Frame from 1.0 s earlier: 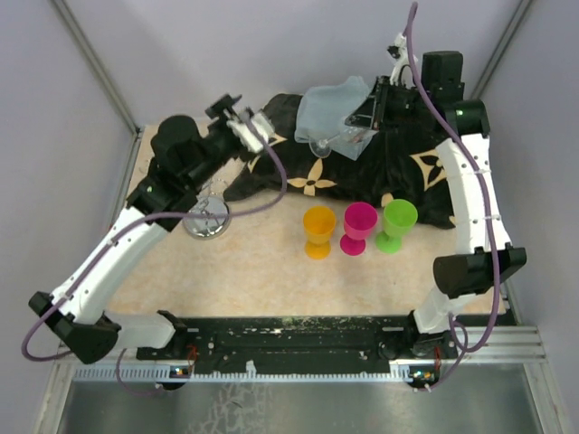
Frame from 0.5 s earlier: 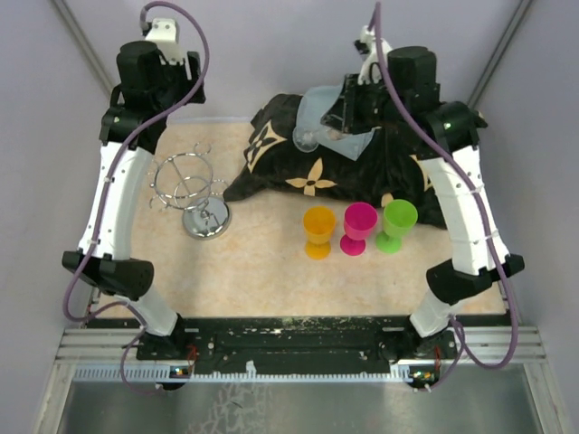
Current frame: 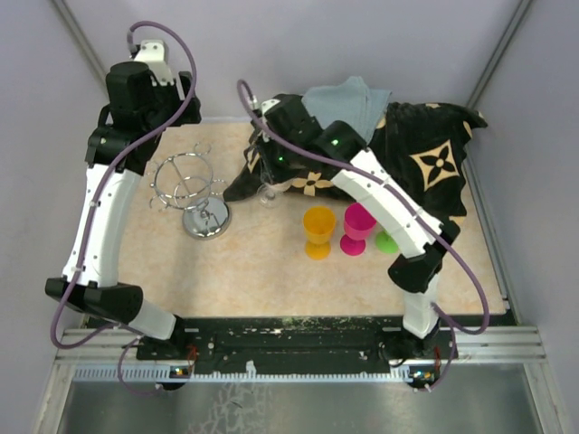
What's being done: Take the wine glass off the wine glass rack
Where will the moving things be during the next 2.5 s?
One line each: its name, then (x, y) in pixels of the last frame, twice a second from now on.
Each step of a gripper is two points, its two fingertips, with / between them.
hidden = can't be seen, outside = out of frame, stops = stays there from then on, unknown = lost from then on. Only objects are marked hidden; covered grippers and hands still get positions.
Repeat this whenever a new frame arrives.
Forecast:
clear wine glass: (275, 185) (281, 217) (283, 237) stops
robot's left gripper: (167, 103)/(198, 102) (165, 106)/(196, 104) (166, 106)/(196, 104) (167, 106)/(197, 105) (167, 106)/(197, 105) (117, 102)/(145, 98)
robot's right gripper: (265, 178)/(269, 176) (265, 208)/(268, 206) (269, 229)/(272, 228) (267, 229)/(273, 226) (253, 210)/(279, 201) (357, 136)/(392, 143)

